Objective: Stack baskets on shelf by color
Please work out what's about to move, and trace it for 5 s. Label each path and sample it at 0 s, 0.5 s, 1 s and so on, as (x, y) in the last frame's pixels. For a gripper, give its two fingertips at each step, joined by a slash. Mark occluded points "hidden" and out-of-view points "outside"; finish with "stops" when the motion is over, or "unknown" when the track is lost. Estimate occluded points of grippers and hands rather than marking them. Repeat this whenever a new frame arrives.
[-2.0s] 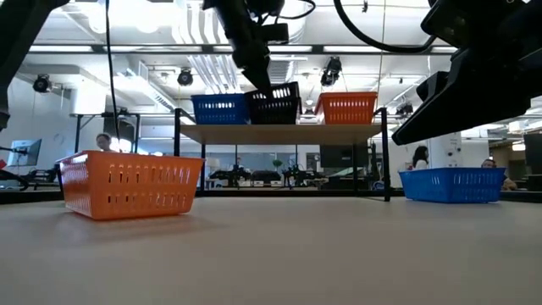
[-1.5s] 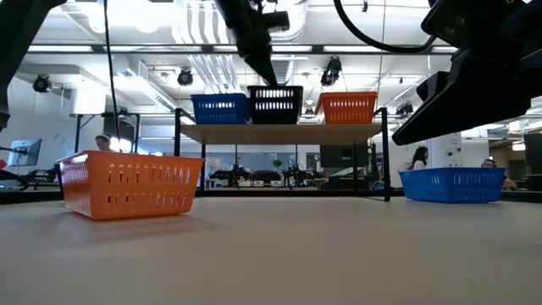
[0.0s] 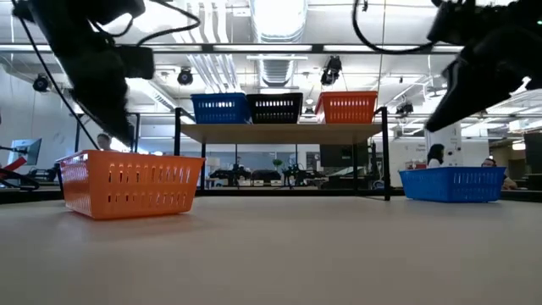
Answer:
blue plastic basket: (452, 185) (452, 185) (461, 181) (474, 180) (418, 110) (398, 103) (379, 96) (340, 80) (295, 62) (251, 44) (231, 62)
robot's left gripper: (132, 144)/(132, 142) (215, 125)/(213, 121) (220, 124)/(218, 120) (220, 110)/(217, 106) (251, 42)/(242, 47) (300, 89)/(266, 106) (298, 103)/(284, 111) (272, 123)/(272, 123) (247, 128)/(247, 128) (225, 49)/(225, 49) (231, 49)/(231, 49)
robot's right gripper: (423, 145)/(422, 144) (452, 159)/(452, 155) (463, 197)/(460, 188) (456, 199)/(456, 199) (457, 129)/(457, 129) (416, 124)/(416, 124) (416, 109)/(415, 109) (375, 103)/(365, 100) (366, 72)/(345, 64) (423, 130)/(419, 126) (417, 107)/(417, 105)

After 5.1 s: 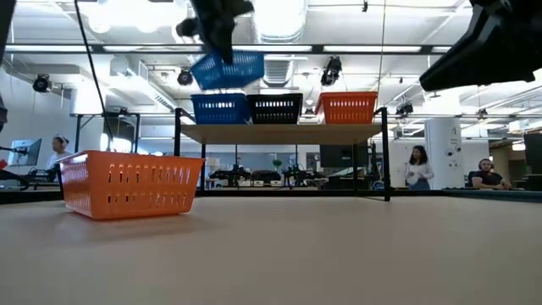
black plastic basket: (274, 109) (274, 109) (274, 109) (278, 109) (283, 109) (288, 109) stops
blue plastic basket: (228, 70) (225, 87) (211, 88) (210, 88) (219, 87) (227, 86) (229, 81) (229, 79) (229, 77) (229, 89) (228, 101)
blue plastic basket: (221, 109) (216, 109) (214, 108) (218, 108) (227, 109) (234, 110) (234, 110) (234, 110) (234, 110) (231, 110) (228, 110)
robot's left gripper: (230, 62)/(230, 62) (229, 83)/(229, 83) (213, 82)/(213, 82) (222, 83)/(222, 83) (236, 79)/(236, 79) (241, 77)/(250, 73) (250, 41)/(256, 36) (225, 70)/(222, 71) (229, 65)/(229, 65) (233, 86)/(233, 86) (227, 86)/(226, 87)
robot's right gripper: (417, 107)/(417, 105) (426, 108)/(425, 106) (426, 108)/(425, 106) (428, 107)/(427, 105) (428, 107)/(427, 105) (428, 107)/(427, 105) (429, 107)/(429, 105) (429, 105)/(428, 104) (426, 102)/(426, 100) (422, 92)/(421, 90) (421, 91)/(421, 90)

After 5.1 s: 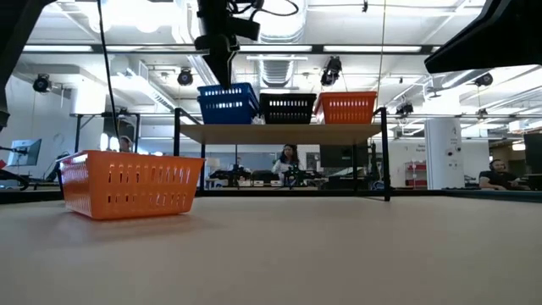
robot's left gripper: (227, 86)/(225, 88) (225, 79)/(221, 80) (222, 99)/(218, 101) (215, 76)/(214, 76) (210, 76)/(212, 75) (200, 85)/(201, 85) (197, 92)/(198, 91) (196, 95)/(197, 94) (196, 95)/(197, 95) (193, 95)/(194, 95) (154, 95)/(151, 94)
robot's right gripper: (421, 91)/(421, 90) (421, 91)/(420, 89) (419, 89)/(419, 87) (381, 96)/(382, 96) (297, 56)/(298, 57) (280, 111)/(281, 111) (276, 110)/(276, 111) (278, 115)/(278, 115) (274, 113)/(274, 113) (279, 103)/(279, 101) (272, 77)/(272, 78)

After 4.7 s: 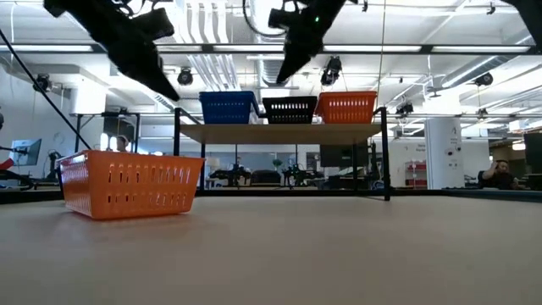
orange plastic basket: (130, 184) (130, 184) (130, 184) (185, 180) (193, 185) (193, 185) (209, 163) (287, 57) (325, 45) (341, 85) (345, 97)
robot's left gripper: (178, 95)/(178, 95) (140, 100)/(137, 97) (73, 161)/(71, 162) (167, 161)/(167, 164) (190, 127)/(192, 129) (145, 88)/(141, 83) (139, 100)/(135, 98) (138, 104)/(134, 102) (141, 120)/(138, 120) stops
robot's right gripper: (279, 87)/(279, 86) (264, 86)/(263, 86) (215, 109)/(213, 110) (213, 177)/(205, 173) (226, 121)/(218, 123) (209, 173)/(205, 168) (210, 184)/(210, 183) (302, 64)/(302, 64) (338, 52)/(338, 52) (349, 81)/(349, 81) (354, 91)/(352, 89)

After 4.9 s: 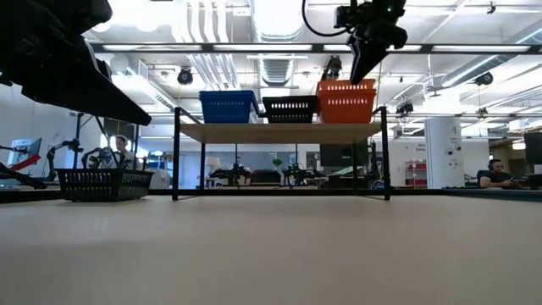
black plastic basket: (105, 185) (105, 185) (105, 185) (105, 185) (105, 185) (105, 185) (105, 185) (102, 185) (76, 164) (176, 30) (275, 51)
robot's left gripper: (143, 119)/(140, 117) (144, 118)/(141, 117) (144, 118)/(142, 117) (148, 82)/(145, 77) (94, 108)/(93, 107) (107, 142)/(102, 147) (101, 169)/(88, 178) (87, 182)/(84, 184) (53, 147)/(53, 147) outside (292, 26)/(292, 26)
robot's right gripper: (353, 89)/(352, 89) (354, 85)/(352, 85) (342, 107)/(341, 105) (335, 95)/(335, 95) (358, 119)/(353, 120) (377, 116)/(374, 116) (381, 124)/(377, 124) (382, 126)/(378, 127) (382, 126)/(378, 126) (382, 126)/(378, 126) (378, 120)/(375, 121)

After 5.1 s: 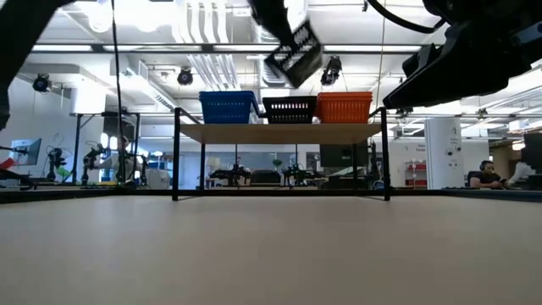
black plastic basket: (295, 55) (286, 80) (280, 88) (281, 90) (281, 92) (281, 92) (281, 97) (281, 102) (281, 106) (285, 107) (285, 108)
robot's left gripper: (293, 48)/(293, 48) (285, 86)/(285, 86) (281, 88)/(281, 88) (278, 89)/(278, 89) (278, 83)/(279, 84) (278, 88)/(278, 89) (274, 86)/(274, 86) (273, 88)/(273, 89) (275, 80)/(272, 82) (284, 93)/(283, 95) (284, 86)/(284, 88)
robot's right gripper: (378, 120)/(375, 121) (378, 121)/(375, 121) (378, 121)/(375, 122) (379, 122)/(376, 123) (380, 125)/(377, 126) (381, 126)/(378, 127) (381, 126)/(378, 127) (381, 126)/(378, 127) (381, 127)/(378, 128) (381, 128)/(378, 129) (384, 133)/(381, 134)

